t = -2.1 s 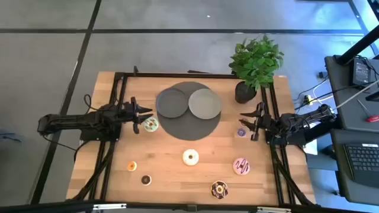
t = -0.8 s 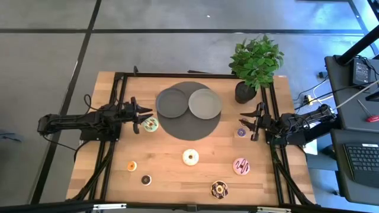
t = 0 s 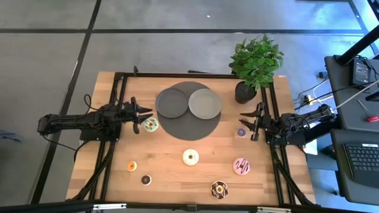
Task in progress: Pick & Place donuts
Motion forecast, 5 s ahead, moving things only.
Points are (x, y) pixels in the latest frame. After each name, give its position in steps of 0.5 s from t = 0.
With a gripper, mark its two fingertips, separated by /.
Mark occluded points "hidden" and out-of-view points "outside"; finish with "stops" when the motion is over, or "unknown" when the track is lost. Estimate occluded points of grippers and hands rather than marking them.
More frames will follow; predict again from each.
robot's left gripper: (153, 111)/(153, 114) (153, 111)/(153, 114) (153, 111)/(153, 114) (153, 111)/(153, 114) (153, 110)/(153, 113) (152, 110)/(153, 113) (152, 106)/(153, 110) (149, 101)/(152, 108) (150, 99)/(153, 106) (152, 111)/(156, 116) (151, 115)/(155, 120)

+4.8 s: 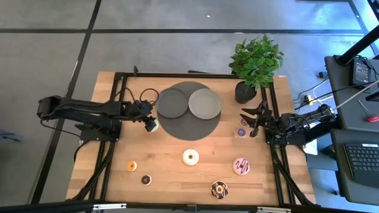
mint green donut with drizzle: (150, 124) (150, 124) (150, 124) (150, 124) (151, 124) (153, 123) (161, 115) (168, 99) (167, 95) stops
robot's left gripper: (152, 114)/(156, 119) (152, 116)/(154, 121) (149, 117)/(150, 122) (149, 118)/(150, 122) (150, 120)/(150, 123) (151, 121)/(151, 121) (161, 107)/(161, 107) (166, 95)/(166, 95) (164, 94)/(164, 94) stops

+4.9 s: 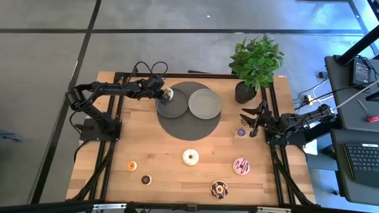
robot's left gripper: (163, 92)/(164, 93) (162, 92)/(164, 93) (163, 89)/(166, 92) (178, 97)/(180, 100) (193, 129)/(193, 133) (184, 142)/(183, 146) (189, 144)/(188, 149) (191, 148)/(190, 153) stops

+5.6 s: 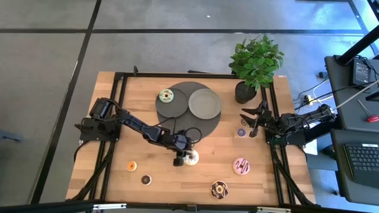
white sprinkled donut: (191, 157) (187, 146) (178, 100) (184, 102) (181, 100) stops
robot's left gripper: (192, 151)/(191, 154) (186, 139)/(186, 139) (176, 97)/(176, 97) (182, 98)/(182, 99) (178, 95)/(178, 95) (178, 97)/(178, 97) (178, 98)/(179, 99) (177, 97)/(179, 99) (179, 92)/(182, 95) (187, 97)/(189, 102) (187, 99)/(189, 103)
robot's right gripper: (240, 114)/(242, 109) (240, 114)/(242, 109) (240, 114)/(242, 109) (240, 114)/(242, 109) (240, 114)/(242, 109) (240, 114)/(242, 109) (240, 114)/(242, 109) (240, 114)/(242, 109) (240, 114)/(242, 109) (240, 113)/(242, 109) (241, 122)/(244, 119)

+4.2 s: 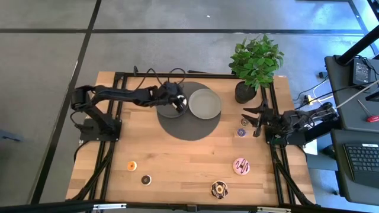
small brown sprinkled donut: (245, 122) hidden hidden hidden hidden hidden hidden (214, 108) (204, 98) stops
robot's right gripper: (241, 114)/(243, 109) (242, 115)/(246, 112) (243, 122)/(247, 120) (244, 122)/(248, 120) (245, 122)/(249, 119) (245, 123)/(248, 121) (242, 119)/(242, 119) (215, 105)/(215, 105) (208, 99)/(208, 99) stops

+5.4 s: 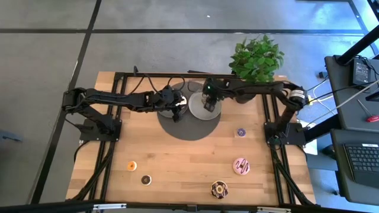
robot's right gripper: (207, 102)/(209, 97) (228, 132)/(230, 127) (240, 132)/(243, 128) (241, 130)/(243, 128) (241, 131)/(242, 130) (240, 134)/(243, 130) (239, 134)/(244, 130) (240, 134)/(242, 132) (241, 132)/(241, 132) (222, 113)/(222, 113) (214, 108)/(214, 108)

